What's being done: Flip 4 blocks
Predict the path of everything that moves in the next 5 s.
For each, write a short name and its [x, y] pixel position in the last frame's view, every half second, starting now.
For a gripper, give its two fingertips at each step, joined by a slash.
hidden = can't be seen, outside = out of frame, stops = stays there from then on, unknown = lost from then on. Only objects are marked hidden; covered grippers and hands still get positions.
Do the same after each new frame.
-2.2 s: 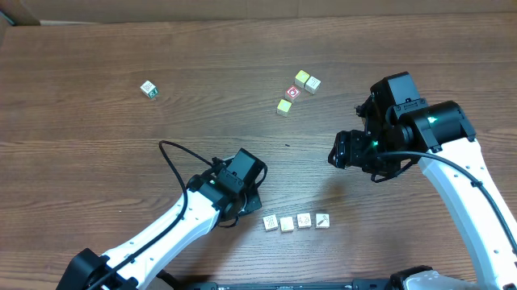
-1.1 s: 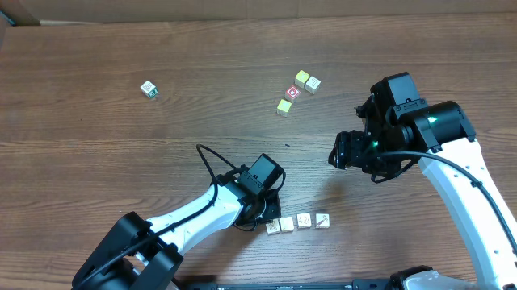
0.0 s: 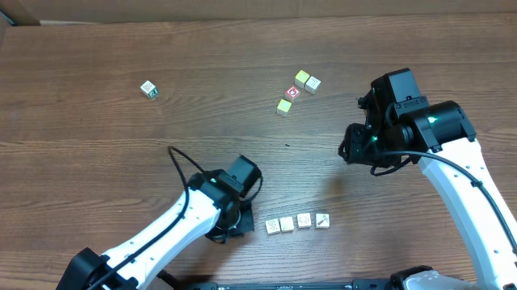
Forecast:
white wooden block with hammer drawing: [322, 221] [322, 221] [322, 221] [322, 221] [320, 221] [312, 221] stops
robot's left gripper: [237, 231]/[237, 231] [244, 236]/[244, 236] [245, 235]/[245, 235] [246, 234]/[246, 234] [246, 234]/[246, 234] [247, 232]/[247, 232] [246, 233]/[247, 233] [249, 235]/[249, 235] [262, 231]/[262, 231] [263, 228]/[264, 228] [259, 233]/[262, 233]
robot's right gripper: [343, 152]/[355, 154] [350, 183]/[350, 183] [343, 214]/[343, 214] [337, 219]/[337, 219] [334, 217]/[334, 217] [321, 219]/[321, 219] [320, 217]/[320, 217] [320, 217]/[320, 217] [320, 217]/[320, 217] [320, 217]/[320, 217] [325, 214]/[325, 214]

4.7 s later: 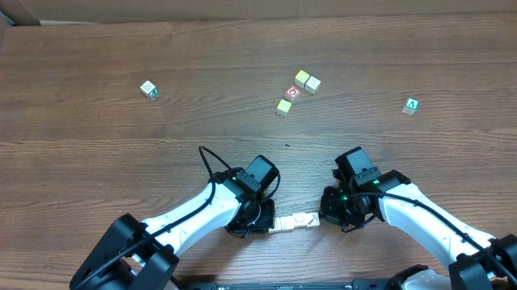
robot's left gripper: [263, 229]/[263, 229] [259, 233]/[262, 233] [258, 231]/[258, 231] [260, 225]/[260, 225] [257, 222]/[258, 222] stops
robot's right gripper: [321, 217]/[321, 217] [323, 203]/[323, 203] [315, 191]/[315, 191] [308, 194]/[308, 194] [306, 194]/[306, 194] [295, 197]/[295, 197] [300, 201]/[300, 201] [297, 207]/[297, 207] [297, 208]/[297, 208] stops

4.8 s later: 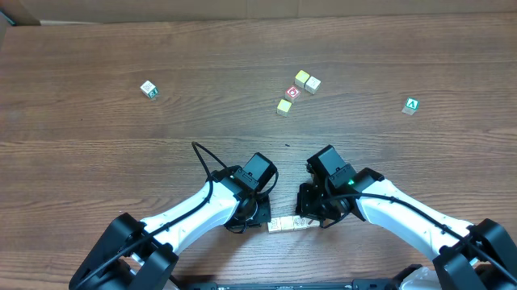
robot's right gripper: [298, 211]/[298, 211] [294, 205]/[294, 205] [327, 189]/[327, 189] [337, 206]/[337, 206] [332, 222]/[332, 222] [327, 233]/[328, 233] [313, 238]/[314, 238] [303, 245]/[304, 245] [301, 240]/[302, 240] [299, 236]/[299, 236] [299, 234]/[299, 234]

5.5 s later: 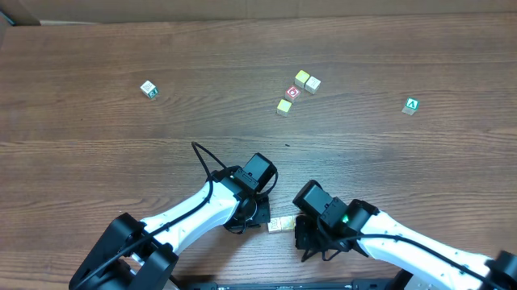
robot's left gripper: [255, 221]/[255, 221] [255, 222]/[255, 222] [256, 223]/[256, 223] [256, 223]/[256, 223] [252, 228]/[252, 228] [253, 226]/[254, 226] [256, 224]/[257, 224] [256, 229]/[256, 229] [259, 231]/[259, 231] [262, 230]/[262, 230] [262, 228]/[263, 228]
robot's right gripper: [302, 240]/[302, 240] [317, 215]/[317, 215] [332, 206]/[332, 206] [343, 219]/[343, 219] [341, 213]/[341, 213] [342, 216]/[342, 216] [335, 221]/[335, 221] [330, 217]/[330, 217] [323, 218]/[323, 218] [322, 220]/[322, 220] [319, 221]/[319, 221]

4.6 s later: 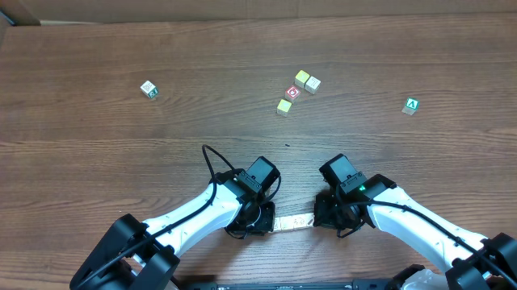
white wooden picture block: [275, 225] [273, 222] [270, 221] [271, 221] [271, 221] [271, 220] [268, 219] [269, 217] stops
white wooden block with hammer drawing: [311, 220] [310, 221] [308, 222] [309, 222] [310, 223] [309, 225] [306, 226] stops
robot's left gripper: [263, 230]/[263, 230] [261, 227]/[262, 227] [257, 220]/[257, 220] [258, 217]/[258, 217] [260, 217]/[260, 217] [260, 216]/[260, 216] [258, 214]/[258, 215] [261, 212]/[261, 212] stops
robot's right gripper: [320, 220]/[320, 220] [319, 222]/[319, 222] [317, 223]/[317, 223] [317, 224]/[317, 224] [317, 225]/[317, 225] [316, 228]/[316, 228] [314, 230]/[314, 230] [315, 233]/[315, 233] [312, 238]/[312, 238] stops

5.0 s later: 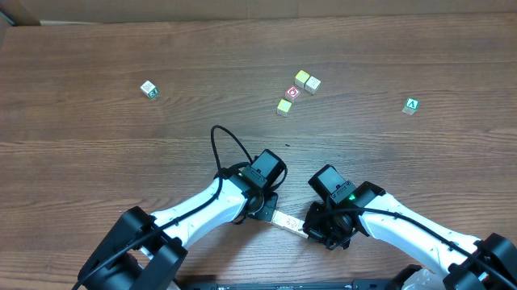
white wooden block with hammer drawing: [304, 230] [304, 230] [302, 230] [302, 230] [300, 231] [299, 231] [299, 231] [298, 231] [296, 233] [292, 235] [292, 235]
robot's left gripper: [259, 208]/[259, 208] [260, 208]/[260, 208] [258, 207]/[258, 207] [258, 207]/[258, 207] [257, 205]/[258, 205] [257, 201]/[257, 201] [259, 199]/[259, 199] [259, 199]/[259, 199] [259, 199]/[259, 199] [260, 197]/[260, 198] [262, 194]/[262, 195]
robot's right gripper: [310, 238]/[310, 238] [310, 238]/[310, 238] [309, 239]/[309, 239] [308, 239]/[308, 239] [304, 241]/[304, 241] [303, 241]/[303, 241] [303, 241]/[303, 241] [302, 240]/[302, 240] [299, 243]/[299, 243] stops

